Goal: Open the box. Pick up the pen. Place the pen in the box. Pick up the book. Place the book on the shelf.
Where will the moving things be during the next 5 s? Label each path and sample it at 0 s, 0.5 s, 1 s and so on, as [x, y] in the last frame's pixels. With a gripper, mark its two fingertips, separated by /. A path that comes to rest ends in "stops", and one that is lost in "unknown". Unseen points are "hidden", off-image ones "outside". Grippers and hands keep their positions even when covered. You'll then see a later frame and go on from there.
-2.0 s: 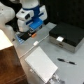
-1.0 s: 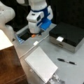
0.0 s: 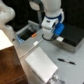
gripper: [52, 38]/[58, 30] [56, 39]/[61, 30] [60, 42]/[65, 32] [60, 47]/[63, 36] [58, 45]/[62, 35] [58, 44]/[61, 35] [59, 43]/[63, 33] [60, 42]/[63, 33] [61, 41]/[63, 34] [62, 38]/[62, 37] [62, 37]/[62, 36]

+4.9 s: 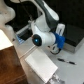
black hinged box lid with white tab: [68, 32] [68, 30] [69, 27] [69, 23] [71, 18] [72, 17] [74, 16] [75, 16] [75, 16] [75, 16] [76, 16]
gripper: [62, 38]/[62, 37] [62, 35]/[63, 34] [64, 30]/[64, 29] [67, 23]/[67, 22] [72, 11]/[73, 10] [73, 9]/[73, 8] [75, 8]/[75, 7] [76, 7]/[76, 6] [76, 9]/[77, 4] [75, 12]/[79, 1] [75, 12]/[79, 1]

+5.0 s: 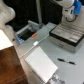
gripper: [75, 12]/[79, 1] [75, 12]/[78, 1] [74, 11]/[77, 0] [72, 15]/[76, 5] [69, 21]/[75, 11] [66, 25]/[71, 18] [63, 30]/[66, 24] [61, 38]/[62, 30] [62, 47]/[61, 40] [64, 53]/[61, 45] [65, 59]/[61, 51]

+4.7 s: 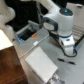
black and silver pen: [67, 61] [67, 61] [67, 61] [67, 61] [67, 61] [67, 61] [67, 61] [65, 57] [64, 51] [64, 44] [67, 38]
gripper: [65, 55]/[61, 47] [65, 60]/[61, 52] [66, 64]/[62, 55] [67, 66]/[63, 58] [68, 66]/[64, 58] [67, 64]/[65, 60] [66, 62]/[65, 61] [64, 58]/[64, 57] [63, 52]/[62, 50] [63, 46]/[63, 45] [66, 39]/[66, 38]

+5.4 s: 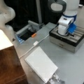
black and silver pen: [68, 34] [68, 29] [69, 30] [69, 32] [69, 33] stops
gripper: [66, 34]/[66, 33] [67, 30]/[67, 29] [67, 31]/[68, 30] [68, 32]/[68, 31] [67, 33]/[68, 33] [66, 35]/[70, 31] [65, 35]/[70, 30] [64, 33]/[70, 28] [63, 34]/[68, 29] [59, 35]/[65, 30] [55, 38]/[61, 33]

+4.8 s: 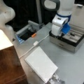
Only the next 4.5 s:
gripper: [57, 37]/[62, 32] [53, 39]/[58, 33] [49, 42]/[54, 37] [46, 46]/[49, 42] [45, 48]/[47, 46] [43, 48]/[44, 48] [40, 50]/[41, 50] [39, 50]/[39, 51] [38, 51]/[38, 52] [39, 51]/[39, 52]

